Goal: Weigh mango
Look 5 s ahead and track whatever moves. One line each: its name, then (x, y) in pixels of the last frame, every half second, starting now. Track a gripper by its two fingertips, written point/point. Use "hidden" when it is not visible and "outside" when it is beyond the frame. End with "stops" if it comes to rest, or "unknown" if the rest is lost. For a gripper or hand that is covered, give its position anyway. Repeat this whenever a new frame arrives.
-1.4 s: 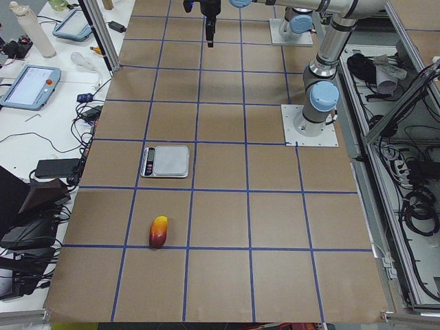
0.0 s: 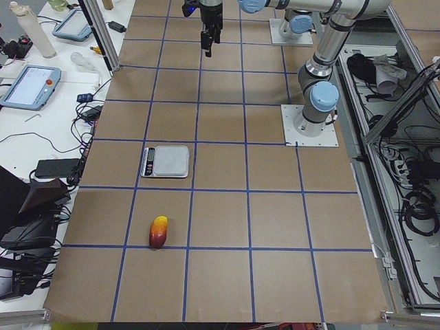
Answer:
red and yellow mango: (159, 232) (159, 232) (159, 232) (159, 232) (159, 232) (159, 232) (158, 232) (158, 232) (157, 232) (157, 225) (158, 201)
black two-finger gripper: (208, 57)/(217, 43) (190, 104)/(206, 90) (171, 151)/(194, 137) (155, 192)/(183, 180) (146, 219)/(173, 213) (144, 233)/(171, 230) (145, 237)/(171, 235) (146, 237)/(169, 236) (147, 237)/(167, 236) (148, 230)/(167, 229) (149, 204)/(167, 204)

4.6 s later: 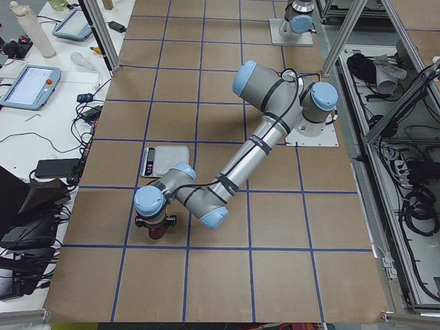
red and yellow mango: (157, 223) (158, 194) (159, 171) (160, 160) (164, 159) (168, 158) stops
black two-finger gripper: (148, 228)/(167, 227) (149, 197)/(167, 197) (150, 174)/(167, 173) (151, 164)/(168, 163) (152, 160)/(173, 159) (153, 157)/(177, 155) (156, 148)/(180, 145) (172, 122)/(193, 114) (187, 96)/(205, 83) (197, 75)/(209, 63) (203, 59)/(209, 52)

